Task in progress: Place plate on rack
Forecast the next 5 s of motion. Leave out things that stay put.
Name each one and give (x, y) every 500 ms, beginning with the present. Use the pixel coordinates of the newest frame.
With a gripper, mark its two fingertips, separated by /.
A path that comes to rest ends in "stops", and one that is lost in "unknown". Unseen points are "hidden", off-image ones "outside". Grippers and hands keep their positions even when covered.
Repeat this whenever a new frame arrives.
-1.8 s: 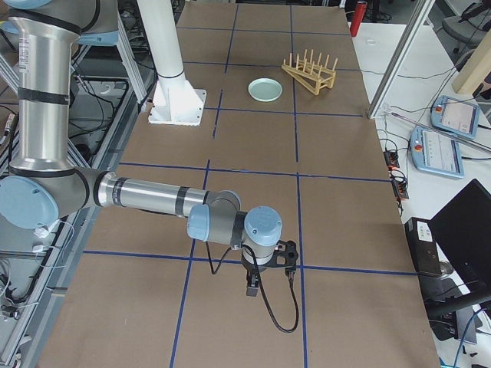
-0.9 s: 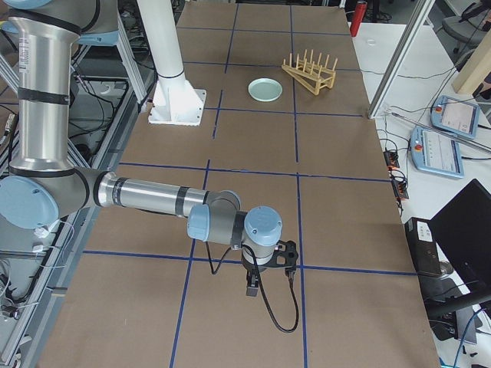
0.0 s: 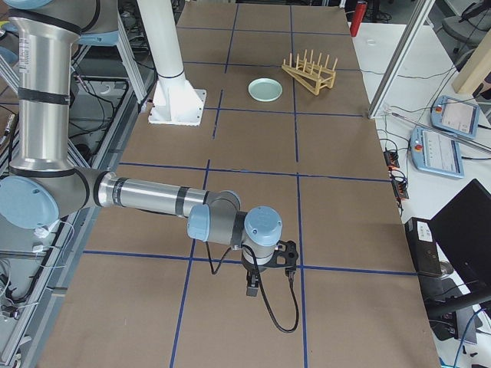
pale green plate: (265, 90) (265, 90) (265, 90) (265, 90) (265, 90) (265, 90) (265, 90) (265, 89) (265, 89) (291, 69) (310, 50)
right gripper: outside (281, 19)/(282, 16) (272, 57)/(273, 54) (266, 89)/(266, 85) (266, 98)/(267, 94) (266, 107)/(267, 102) (266, 106)/(266, 102) (267, 102)/(268, 99) (269, 98)/(269, 97) (297, 67)/(297, 66) (318, 40)/(317, 40)

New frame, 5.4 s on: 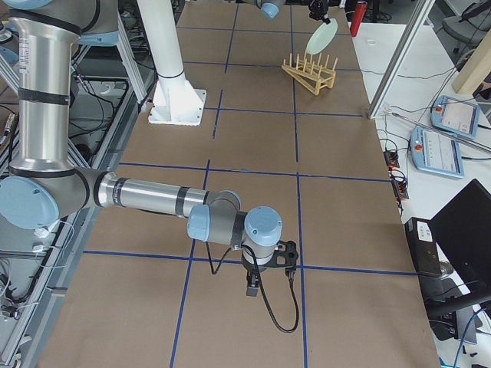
pale green plate: (321, 37) (331, 39) (330, 44) (328, 49) (327, 54) (325, 57) stops
right gripper: (329, 22)/(328, 24) (338, 24)/(337, 25) (337, 29)/(336, 31) (335, 35)/(334, 37) (333, 41)/(332, 42) (332, 44)/(331, 46) (332, 47)/(329, 49) (331, 44)/(326, 46) (325, 31)/(319, 34) (319, 21)/(312, 23) outside

